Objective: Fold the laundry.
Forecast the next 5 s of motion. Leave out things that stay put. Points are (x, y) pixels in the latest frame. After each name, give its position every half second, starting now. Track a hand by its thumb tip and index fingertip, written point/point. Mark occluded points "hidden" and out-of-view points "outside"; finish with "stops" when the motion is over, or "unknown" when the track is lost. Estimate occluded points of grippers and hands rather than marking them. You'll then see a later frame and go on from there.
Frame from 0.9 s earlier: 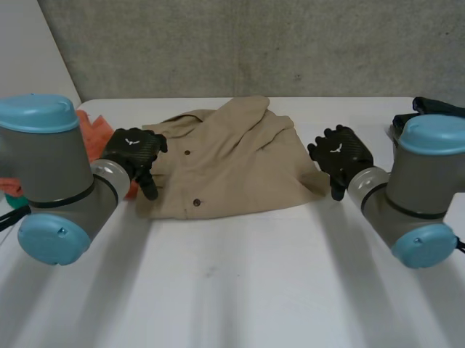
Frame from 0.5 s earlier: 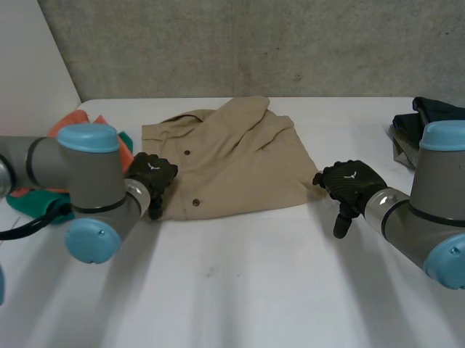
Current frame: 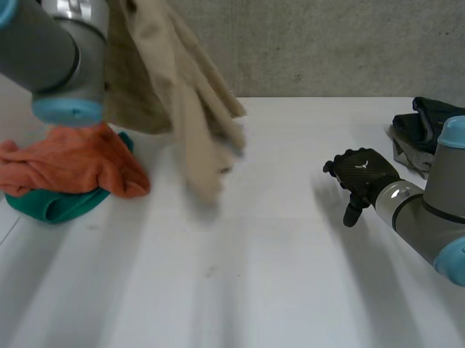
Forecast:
khaki shorts: (173, 83) (208, 179) (218, 216) (214, 212) (232, 202) (232, 202) (232, 202) (232, 198) (243, 199) (248, 199) (250, 194)
left robot hand: outside (270, 161)/(317, 83) (211, 186)/(248, 113) (133, 217)/(156, 149) (157, 227)/(184, 157) (132, 265)/(157, 214) (127, 258)/(152, 206) (148, 258)/(168, 220) (170, 244)/(190, 194) (181, 243)/(196, 211) (174, 224)/(190, 192)
right robot hand: (349, 223)/(325, 169) (369, 209)/(347, 155) (321, 215)/(299, 172) (246, 217)/(225, 187) (341, 150)/(342, 111) (329, 214)/(302, 187) (289, 257)/(249, 223) (301, 213)/(271, 176) (326, 220)/(286, 182) (329, 200)/(295, 164) (330, 194)/(303, 170)

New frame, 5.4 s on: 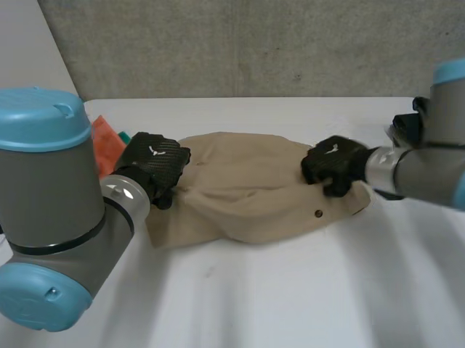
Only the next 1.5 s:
khaki shorts: (251, 189) (250, 153) (249, 117) (248, 96)
left robot hand: (164, 206)/(182, 170) (159, 154)/(173, 126) (154, 102)/(165, 81) (151, 71)/(160, 54)
right robot hand: (331, 192)/(309, 180) (334, 155)/(315, 139) (337, 119)/(321, 97) (339, 96)/(325, 72)

